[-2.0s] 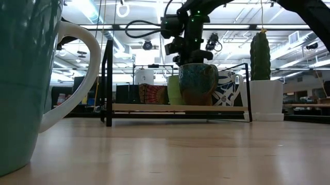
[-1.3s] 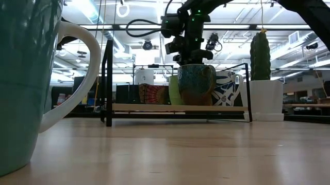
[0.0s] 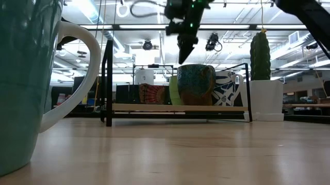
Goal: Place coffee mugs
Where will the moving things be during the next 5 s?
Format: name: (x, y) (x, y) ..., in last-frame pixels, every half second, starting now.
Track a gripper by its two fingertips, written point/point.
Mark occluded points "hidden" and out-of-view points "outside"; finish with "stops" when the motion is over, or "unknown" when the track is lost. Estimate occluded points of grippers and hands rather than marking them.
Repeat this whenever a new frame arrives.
robot's right gripper: (180, 63)/(179, 63) (181, 76)/(183, 76) (181, 80)/(183, 80) (179, 79)/(180, 79) (175, 78)/(175, 78) (177, 78)/(177, 78) (178, 78)/(178, 78) (172, 78)/(172, 78) (172, 78)/(171, 78) (180, 78)/(180, 78) (182, 77)/(182, 77)

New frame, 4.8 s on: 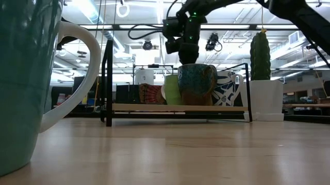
pink ribbed bubble mug: hidden hidden hidden hidden hidden hidden hidden hidden (289, 82) (216, 77) (174, 76)
robot's right gripper: (184, 78)/(184, 78) (180, 76)/(180, 76) (180, 60)/(181, 61) (192, 30)/(191, 33) (255, 12)/(253, 17) (313, 28)/(316, 31) outside outside (282, 63)/(282, 64) (210, 59)/(210, 60) (165, 58)/(165, 59)

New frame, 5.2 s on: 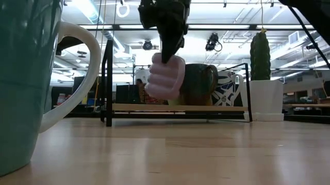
pink ribbed bubble mug: (165, 76) (166, 80) (166, 83) stops
robot's left gripper: (89, 41)/(89, 39) (89, 41)/(89, 39) (89, 41)/(89, 39) (89, 41)/(89, 39) (89, 45)/(89, 43) (79, 16)/(75, 12) outside outside outside outside outside
robot's right gripper: (165, 63)/(165, 63) (165, 66)/(165, 67) (163, 69)/(163, 70) (159, 63)/(159, 64) (184, 50)/(184, 51) (193, 34)/(193, 35) (203, 44)/(201, 45) (203, 45)/(202, 45) (207, 51)/(207, 50) (205, 34)/(206, 35) (202, 29)/(203, 31)

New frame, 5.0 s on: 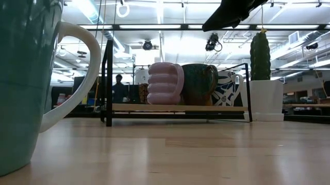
teal mug with white handle: (28, 80) (28, 80) (37, 81) (106, 38) (151, 15) (152, 34) (146, 58) (145, 69) (147, 76) (149, 80) (151, 83)
robot's left gripper: outside outside outside (43, 3)/(33, 1) (140, 6)/(138, 5) (150, 27)/(149, 27) (141, 56)/(140, 56) (142, 62)/(141, 61) (145, 68)/(144, 68) (149, 78)/(148, 77) (152, 77)/(151, 77)
robot's right gripper: (202, 29)/(203, 31) (202, 30)/(203, 31) (202, 30)/(203, 31) (203, 30)/(203, 32) (206, 33)/(206, 35) (207, 34)/(207, 35) (207, 32)/(208, 33) (205, 29)/(206, 30) stops

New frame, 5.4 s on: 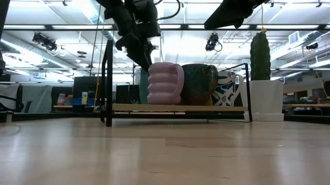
pink tapered mug: hidden hidden hidden hidden hidden (1, 57) hidden (128, 16) (127, 31) (126, 42) (127, 52)
robot's left gripper: (153, 74)/(151, 74) (144, 40)/(141, 37) (67, 11)/outside outside outside outside outside outside (124, 22)/(123, 21) (123, 31)/(122, 30) (123, 43)/(123, 42)
robot's right gripper: (204, 27)/(205, 29) (204, 27)/(205, 29) (204, 26)/(204, 28) (198, 19)/(198, 20) (194, 18)/(194, 20) (194, 18)/(194, 19) (194, 18)/(194, 19) (194, 18)/(194, 19) (194, 16)/(194, 18) stops

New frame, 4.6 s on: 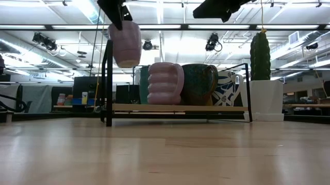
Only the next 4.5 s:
pink tapered mug: (125, 44) (127, 54) (127, 62) (125, 80) (125, 84) stops
robot's left gripper: (123, 33)/(122, 32) (125, 44)/(124, 44) (127, 52)/(127, 51) (125, 70)/(125, 69) (125, 79)/(124, 79) (124, 82)/(123, 81) (125, 76)/(125, 75) (130, 56)/(129, 52) (148, 3)/outside (144, 20)/(138, 17)
robot's right gripper: (193, 15)/(193, 17) (194, 15)/(194, 17) (194, 15)/(194, 17) (193, 14)/(193, 16) (193, 14)/(193, 16) (193, 14)/(193, 16) (193, 14)/(193, 16) (194, 14)/(194, 17) (246, 6)/(243, 11) outside

